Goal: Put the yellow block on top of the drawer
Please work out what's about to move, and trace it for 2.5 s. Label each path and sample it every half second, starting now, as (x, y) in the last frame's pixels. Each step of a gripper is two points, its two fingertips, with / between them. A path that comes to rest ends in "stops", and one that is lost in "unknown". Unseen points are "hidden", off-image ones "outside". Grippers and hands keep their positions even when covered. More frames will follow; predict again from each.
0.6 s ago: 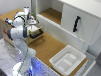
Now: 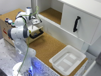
yellow block: (30, 32) (30, 32) (30, 32) (30, 31) (30, 29) (30, 28)
gripper: (33, 27)/(28, 28) (32, 28)/(27, 30) (32, 29)/(27, 31) (32, 29)/(28, 31) (31, 29)/(29, 30) (30, 21)/(28, 23)

